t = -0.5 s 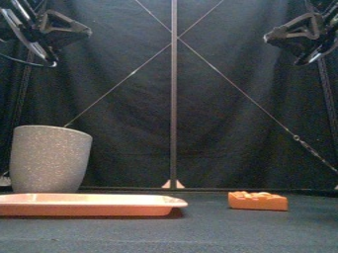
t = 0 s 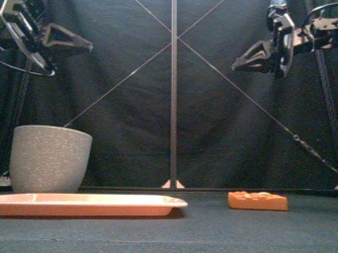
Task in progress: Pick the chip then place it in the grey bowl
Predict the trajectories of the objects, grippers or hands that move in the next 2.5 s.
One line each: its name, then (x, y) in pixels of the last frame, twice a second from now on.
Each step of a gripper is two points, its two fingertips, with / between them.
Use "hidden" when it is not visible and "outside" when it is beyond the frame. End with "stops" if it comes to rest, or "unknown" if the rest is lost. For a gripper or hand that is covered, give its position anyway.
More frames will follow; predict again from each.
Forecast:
left gripper: (92, 47)/(91, 49) (90, 57)/(89, 59) (91, 62)/(89, 64) (90, 65)/(88, 67) (90, 66)/(89, 68) (91, 68)/(89, 69)
right gripper: (233, 67)/(234, 69) (249, 89)/(250, 90) (258, 135)/(261, 135) (261, 167)/(266, 165) (260, 181)/(265, 183) (254, 176)/(262, 189)

